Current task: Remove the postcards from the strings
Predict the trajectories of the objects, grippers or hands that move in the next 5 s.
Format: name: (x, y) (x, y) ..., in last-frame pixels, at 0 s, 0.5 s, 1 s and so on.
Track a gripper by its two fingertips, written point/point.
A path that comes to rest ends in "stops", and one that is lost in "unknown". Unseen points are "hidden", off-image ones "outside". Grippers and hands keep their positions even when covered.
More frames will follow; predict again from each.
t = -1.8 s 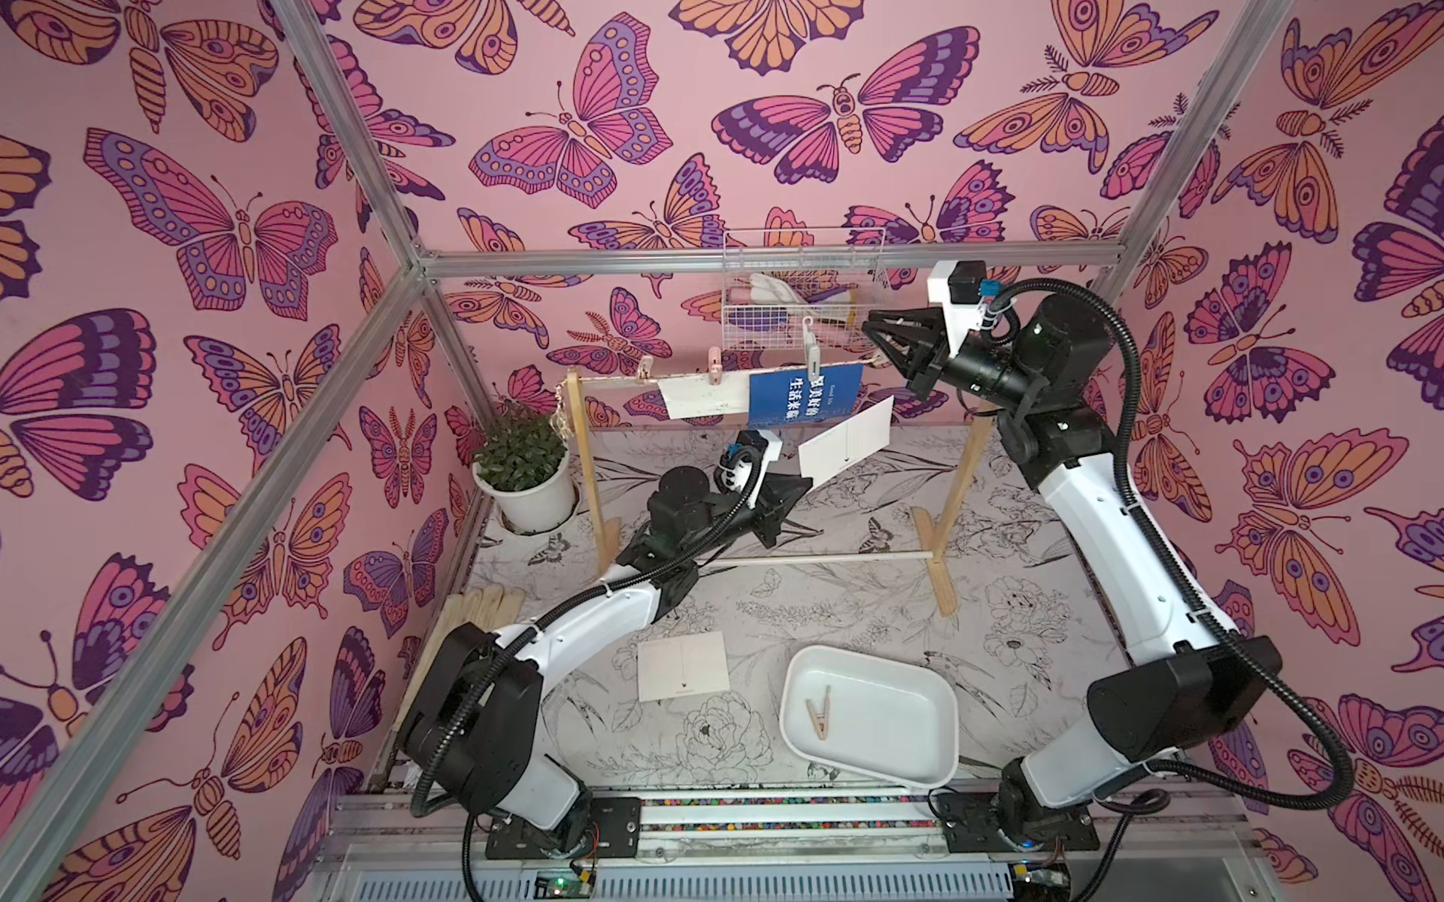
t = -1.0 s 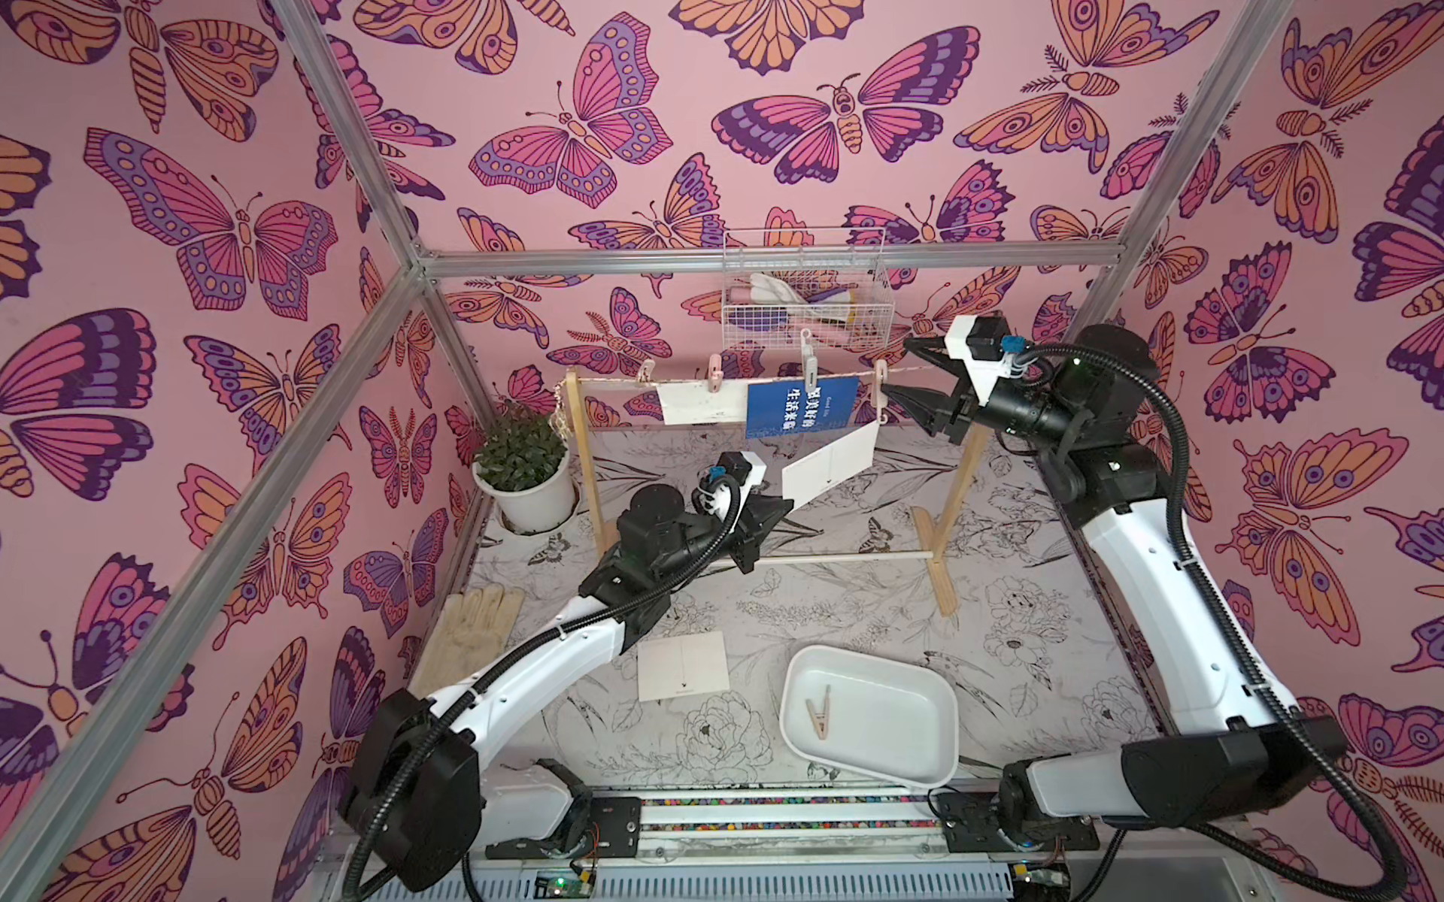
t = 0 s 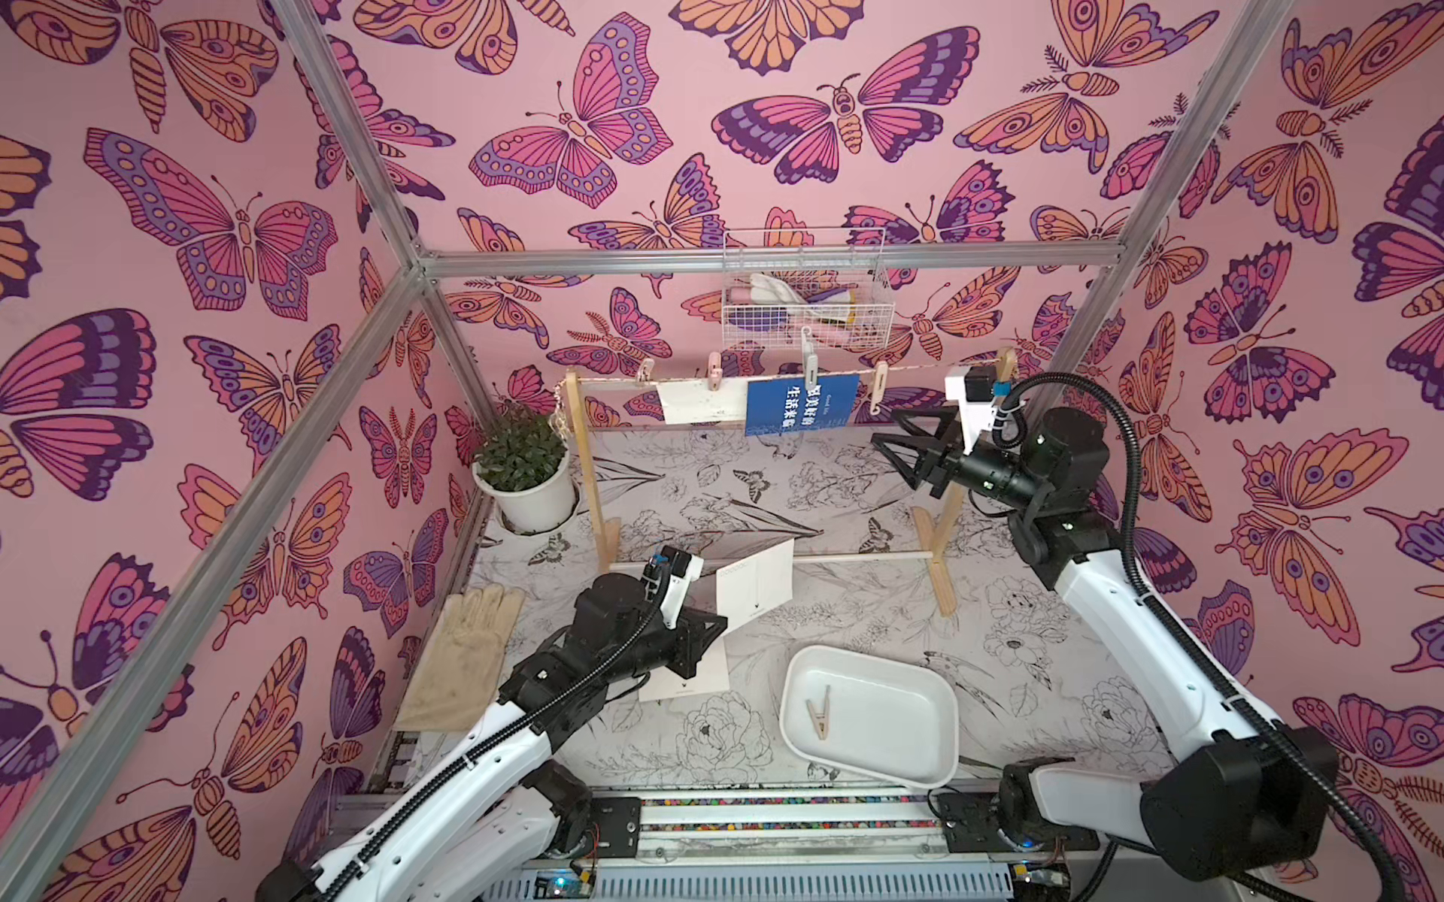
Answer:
white postcard: (754, 586) (724, 630) (715, 658) stops
peach clothespin: (878, 386) (878, 386) (878, 386) (878, 386) (878, 386) (879, 385) (880, 385) (879, 390) (878, 397) (880, 406) (844, 529)
robot's left gripper: (724, 621)/(725, 622) (693, 663)/(694, 663) (666, 693)/(698, 679) (645, 647)/(696, 633) (660, 626)/(709, 616) (661, 624)/(711, 616) (662, 624)/(712, 616) (662, 624)/(712, 616) (662, 624)/(712, 617) (662, 623)/(712, 617) (678, 551)/(726, 560)
robot's right gripper: (874, 436)/(893, 414) (872, 423)/(892, 400) (870, 426)/(894, 398) (860, 398)/(882, 373) (852, 389)/(865, 368) (857, 391)/(865, 376) (861, 390)/(867, 379) (861, 392)/(866, 382) (860, 404)/(865, 395) (862, 413)/(867, 404) (835, 529)/(840, 519)

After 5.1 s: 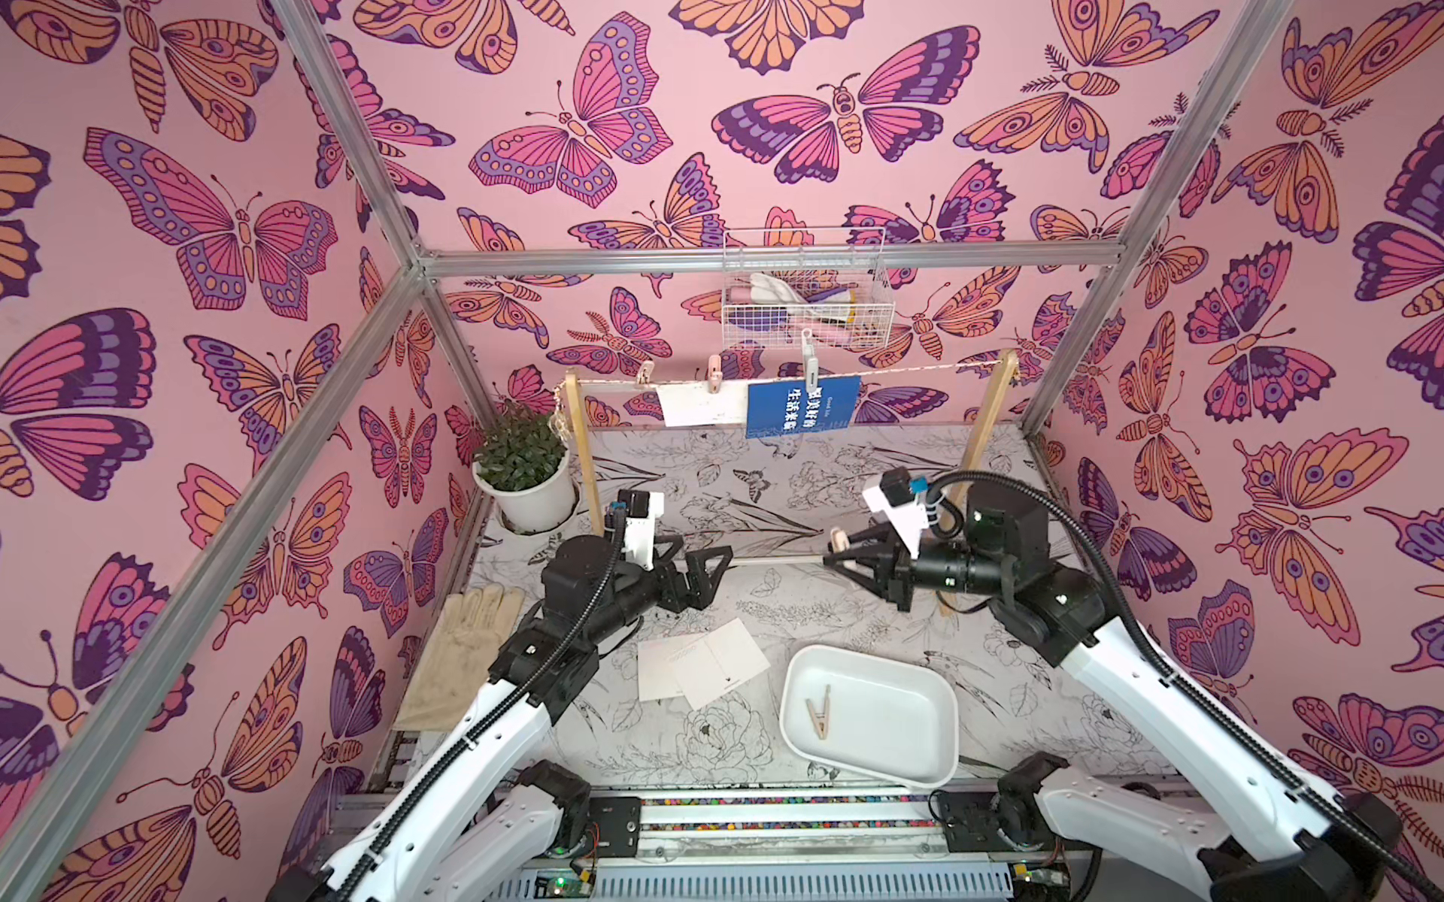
peach clothespin: (839, 546) (853, 656) (844, 755) stops
robot's left gripper: (682, 539)/(730, 551) (701, 488)/(748, 515) (706, 473)/(753, 503) (718, 457)/(756, 482) (732, 448)/(765, 468) (748, 433)/(768, 445) (756, 431)/(765, 437) stops
robot's right gripper: (827, 559)/(831, 548) (846, 673)/(853, 663) (840, 692)/(859, 667) (821, 503)/(838, 459) (822, 360)/(842, 335) (822, 356)/(832, 330) (817, 353)/(826, 328) (810, 349)/(820, 325) (805, 361)/(812, 339) stops

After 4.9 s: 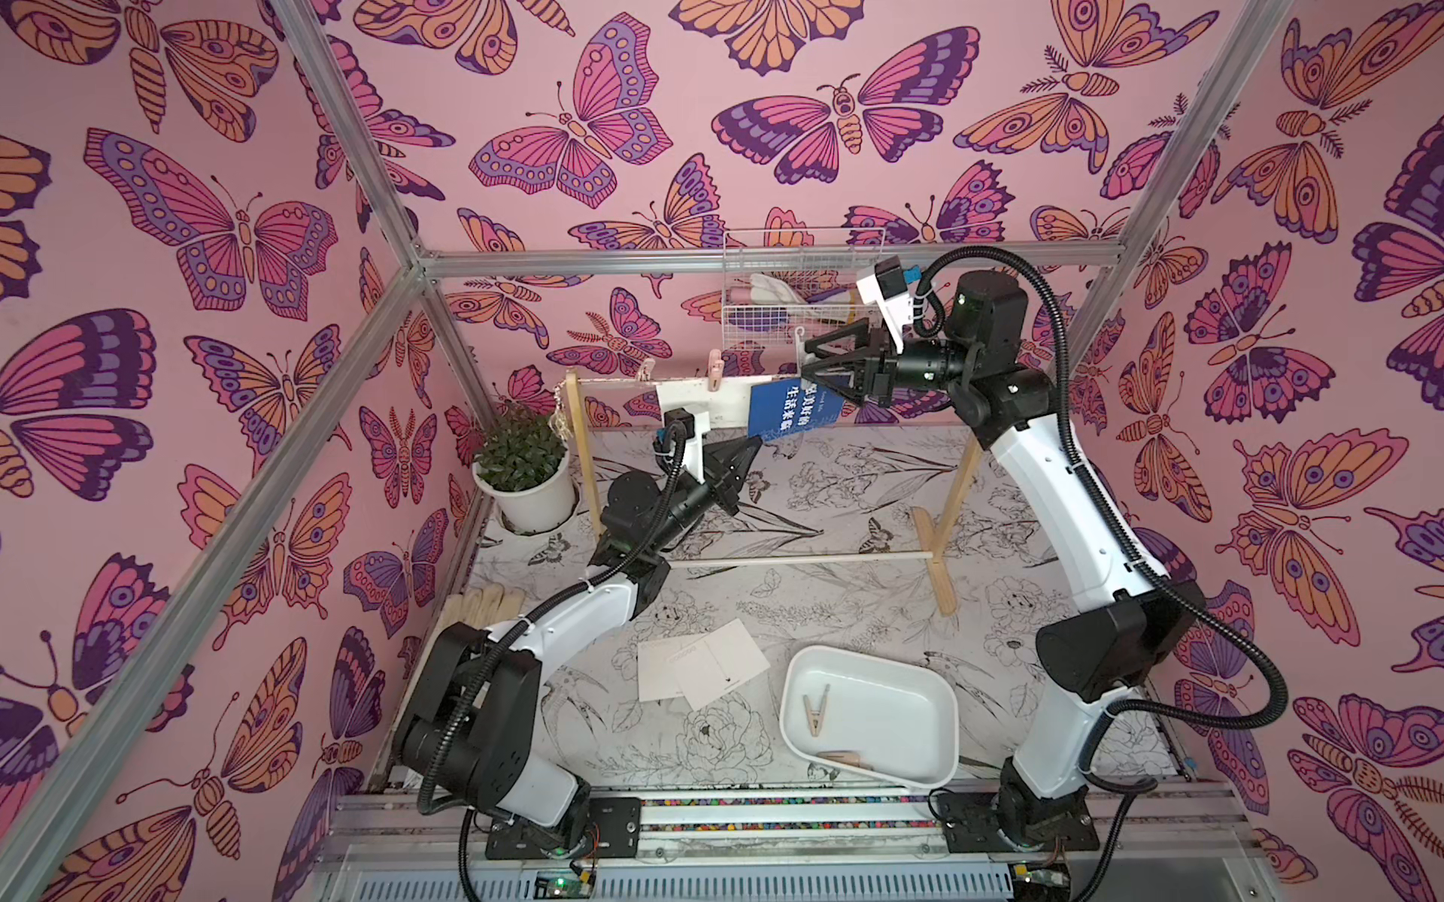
blue postcard: (797, 404) (797, 406) (797, 408) (798, 412) (797, 413) (792, 414) (790, 418) (788, 421) (778, 440) (749, 516) (717, 662)
grey clothespin: (803, 368) (803, 368) (805, 368) (809, 364) (811, 359) (812, 346) (810, 342) (816, 339) (835, 356) (887, 429) (853, 595)
robot's left gripper: (760, 437)/(762, 438) (760, 437)/(761, 438) (760, 437)/(761, 438) (759, 436)/(760, 437) (759, 440)/(760, 441) (759, 454)/(760, 455) (759, 459)/(760, 460) (757, 463)/(758, 464) (752, 475)/(753, 476) (713, 550)/(714, 551) (686, 680)/(688, 680)
robot's right gripper: (803, 370)/(806, 348) (793, 375)/(800, 345) (788, 376)/(791, 356) (789, 373)/(790, 362) (788, 365)/(790, 354) (788, 347)/(792, 336) (786, 345)/(790, 334) (790, 345)/(794, 332) (798, 348)/(804, 334) (860, 428)/(869, 415) (832, 608)/(840, 597)

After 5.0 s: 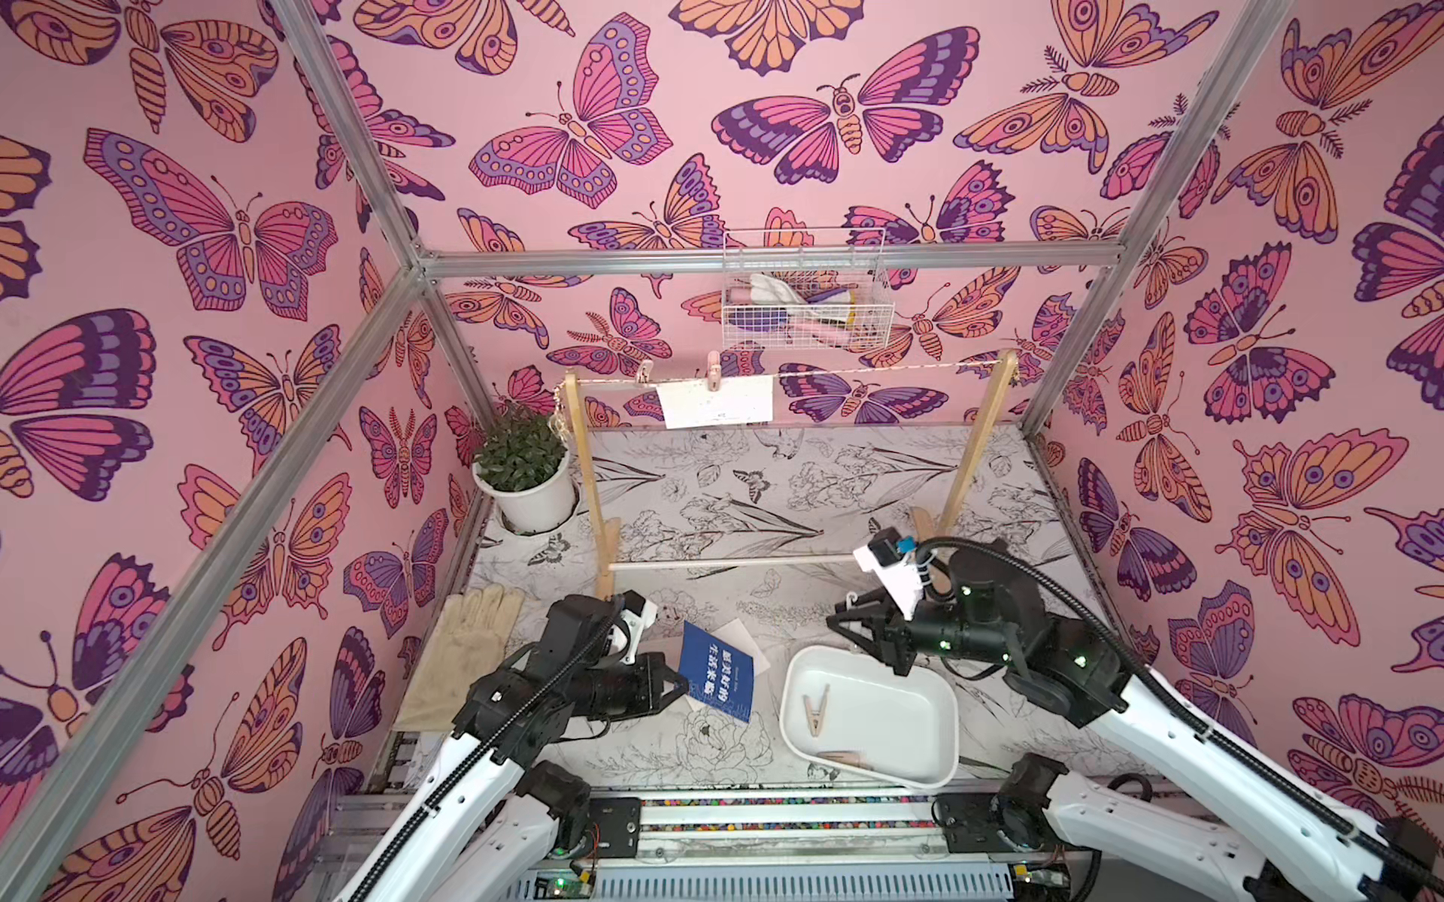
grey clothespin: (851, 607) (848, 672) (842, 714) (836, 733) stops
robot's left gripper: (685, 685)/(687, 685) (671, 687)/(672, 686) (659, 685)/(686, 675) (639, 642)/(692, 628) (677, 520)/(716, 532) (682, 478)/(710, 488) (661, 451)/(689, 461) (668, 431)/(695, 442) (668, 424)/(695, 435) (652, 417)/(691, 432) (659, 414)/(697, 428)
robot's right gripper: (830, 620)/(837, 610) (832, 681)/(841, 671) (825, 690)/(842, 674) (828, 662)/(847, 641) (800, 503)/(818, 468) (785, 402)/(797, 371) (770, 398)/(773, 370) (767, 393)/(767, 363) stops

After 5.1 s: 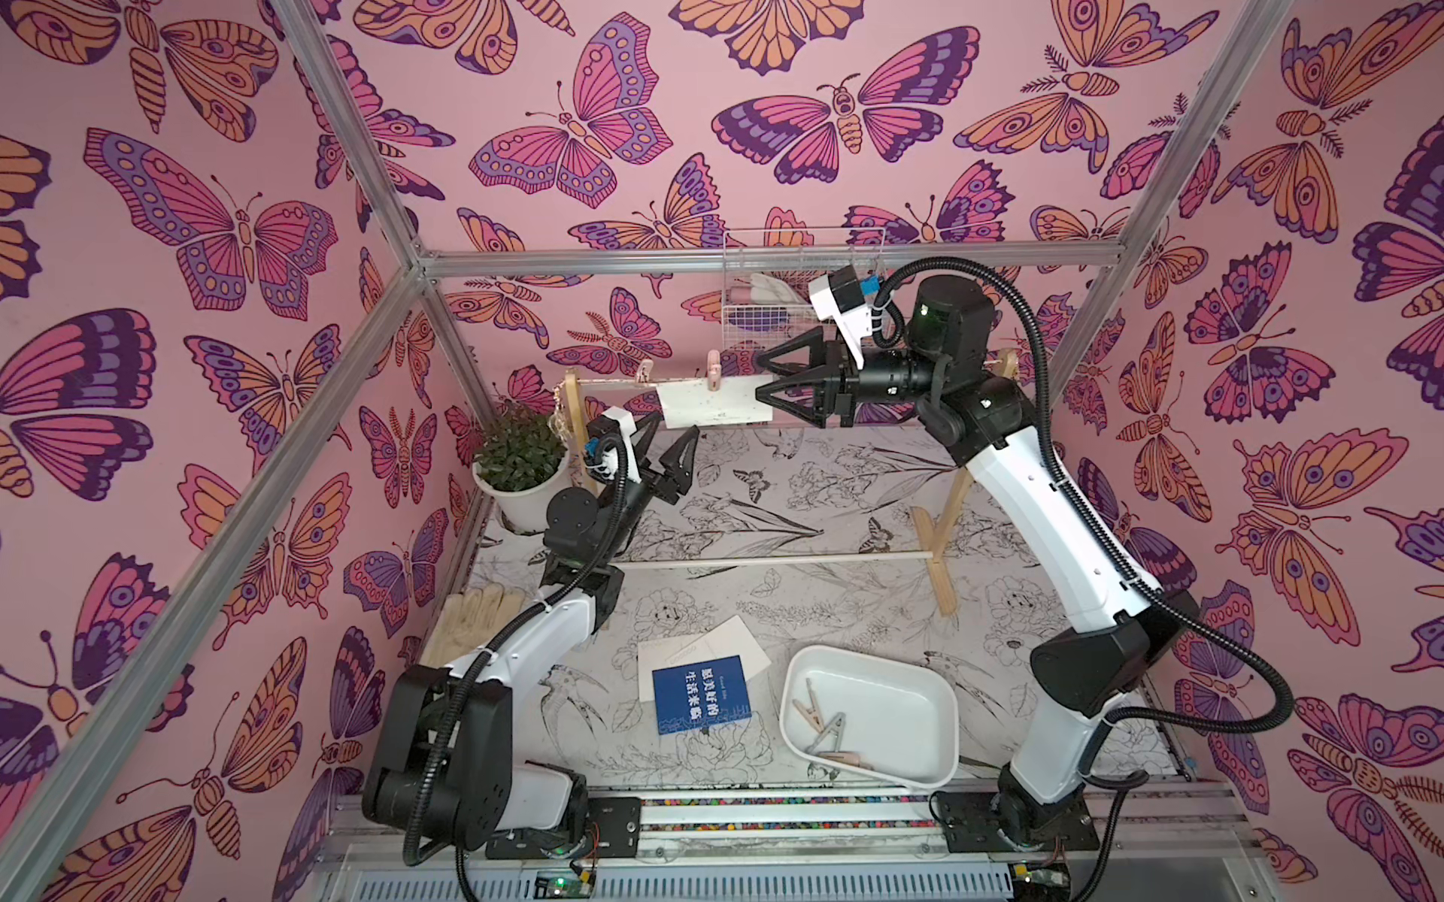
robot's right gripper: (757, 391)/(758, 362) (756, 398)/(757, 369) (753, 382)/(755, 348) (729, 376)/(736, 341) (721, 379)/(729, 340) (708, 385)/(718, 348) (699, 387)/(709, 350) (696, 385)/(707, 346) (695, 384)/(706, 346) (693, 393)/(700, 358) (694, 388)/(699, 365)

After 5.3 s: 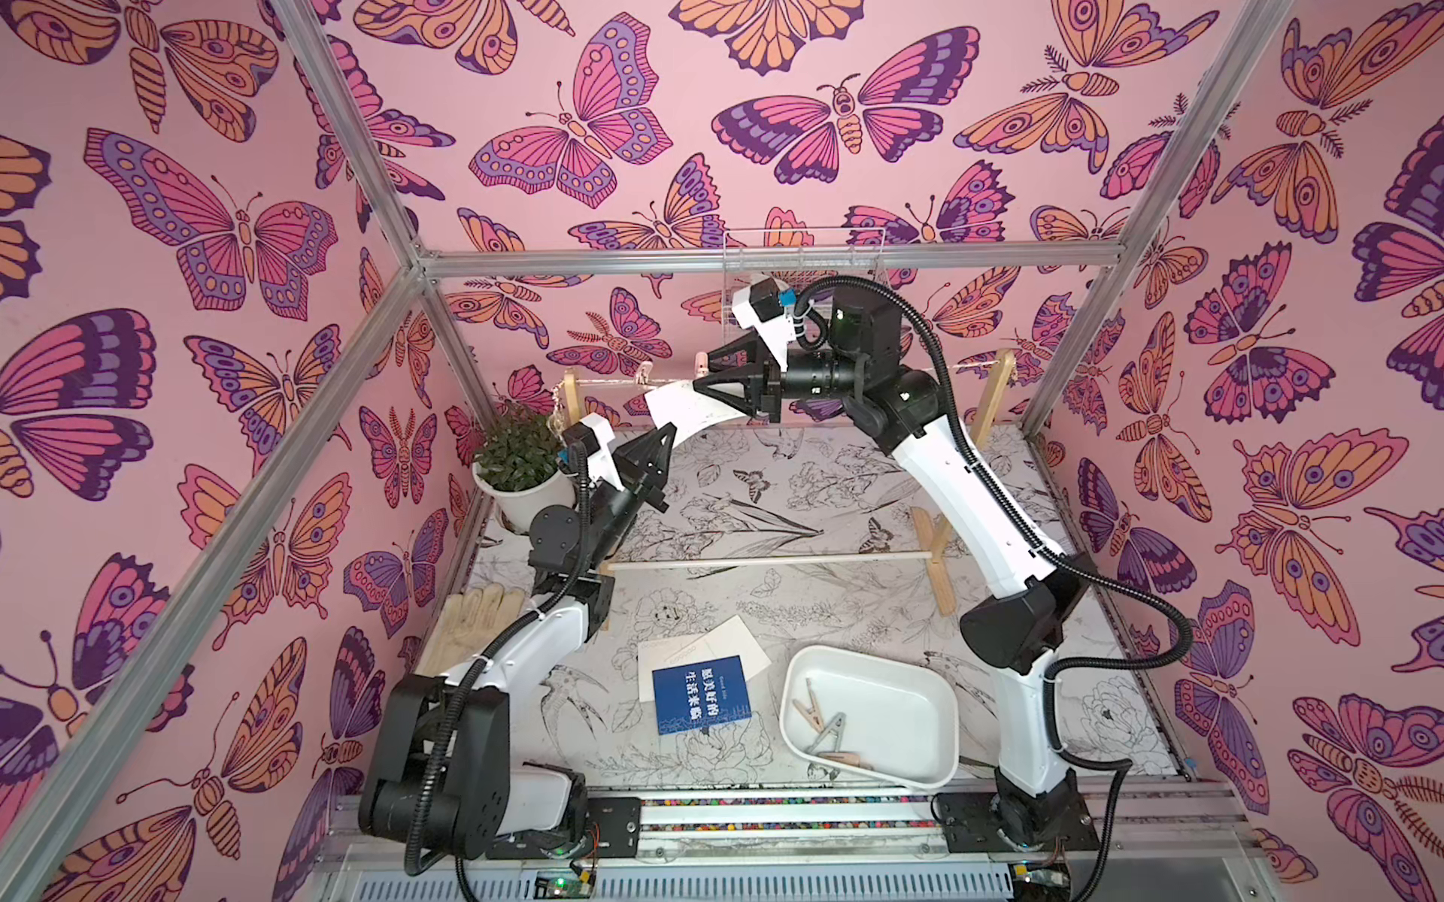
white postcard: (699, 408) (697, 408) (700, 414) (702, 420) (703, 426) (703, 436) (707, 471) (708, 558) (702, 633) (697, 688) (706, 701)
pink clothespin: (702, 372) (699, 372) (697, 372) (695, 371) (698, 366) (702, 358) (730, 359) (801, 421) (824, 540) (830, 650) (837, 695)
robot's left gripper: (674, 425)/(675, 426) (671, 424)/(673, 425) (672, 427)/(674, 427) (674, 441)/(676, 442) (677, 448)/(679, 448) (675, 454)/(676, 455) (675, 488)/(676, 489) (674, 563)/(675, 564) (675, 669)/(676, 668) (651, 694)/(682, 664) (609, 627)/(657, 599)
robot's right gripper: (693, 385)/(697, 364) (693, 379)/(697, 363) (693, 377)/(696, 363) (690, 378)/(693, 364) (692, 373)/(695, 359) (698, 362)/(703, 347) (708, 365)/(714, 350) (799, 416)/(808, 401) (817, 583)/(824, 570) (827, 658)/(834, 647) (826, 681)/(834, 672)

